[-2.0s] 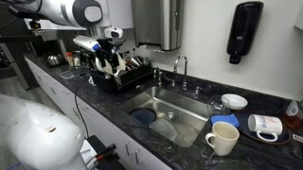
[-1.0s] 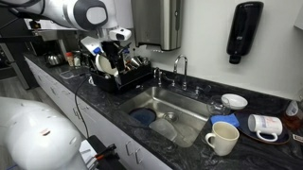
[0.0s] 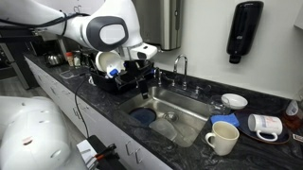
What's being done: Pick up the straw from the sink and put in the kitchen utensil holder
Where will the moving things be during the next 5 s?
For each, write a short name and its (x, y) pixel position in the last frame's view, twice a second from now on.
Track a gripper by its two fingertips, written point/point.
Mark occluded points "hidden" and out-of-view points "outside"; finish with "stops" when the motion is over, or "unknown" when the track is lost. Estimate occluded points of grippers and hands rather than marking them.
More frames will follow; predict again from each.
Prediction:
gripper: (146, 97)/(141, 87) (151, 95)/(145, 87) (163, 95)/(152, 89) (174, 95)/(160, 93) (175, 95)/(160, 95) (175, 95)/(160, 95) (181, 97)/(166, 99) (185, 99)/(171, 103) (178, 103)/(167, 109) (177, 110)/(167, 116) (176, 114)/(166, 118)

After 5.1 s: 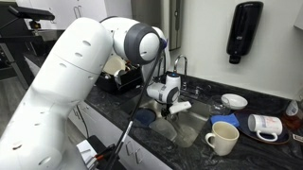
translucent plastic container: (163, 129) (163, 129) (163, 129) (166, 128) (170, 128) (168, 129) (166, 130) (166, 130) (164, 129) stops
gripper: (176, 115)/(166, 119) (177, 115)/(166, 118) (174, 115)/(164, 118) (174, 118)/(164, 121) (174, 118)/(168, 120) (171, 119)/(171, 119) (171, 119)/(169, 120) (174, 120)/(167, 122) (170, 122)/(169, 122) (171, 122)/(170, 123) (174, 121)/(172, 122)

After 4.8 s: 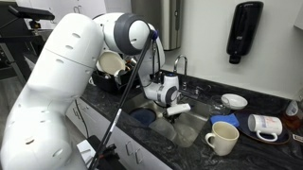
clear straw: (177, 128) (180, 125) (180, 119) (165, 108) (160, 98) (158, 97) (158, 96) (156, 91) (149, 78) (139, 59) (137, 55)
gripper: (173, 122)/(172, 123) (176, 120)/(175, 121) (179, 113)/(177, 114) (163, 100)/(161, 100) (156, 88)/(154, 89) (155, 88)/(153, 88) (155, 88)/(153, 89) (152, 82)/(151, 83) (147, 70)/(146, 71) (139, 46)/(137, 47) (138, 44)/(137, 45)

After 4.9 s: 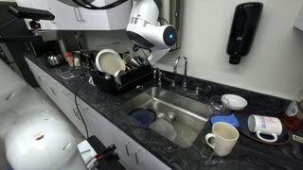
clear straw: (137, 56) (136, 55) (133, 53) (128, 52) (122, 54) (116, 56) (112, 58) (108, 59) (107, 61) (107, 64) (106, 66)
gripper: (138, 44)/(137, 45) (138, 44)/(137, 45) (134, 43)/(132, 43) (128, 40)/(126, 40) (122, 44)/(120, 44) (117, 44)/(115, 44) (109, 44)/(107, 44) (108, 48)/(106, 48) (108, 54)/(107, 54) (108, 57)/(107, 57) (107, 61)/(105, 62)

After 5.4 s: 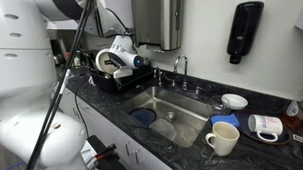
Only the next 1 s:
gripper: (111, 62)/(106, 63) (116, 61)/(106, 63) (115, 57)/(103, 58)

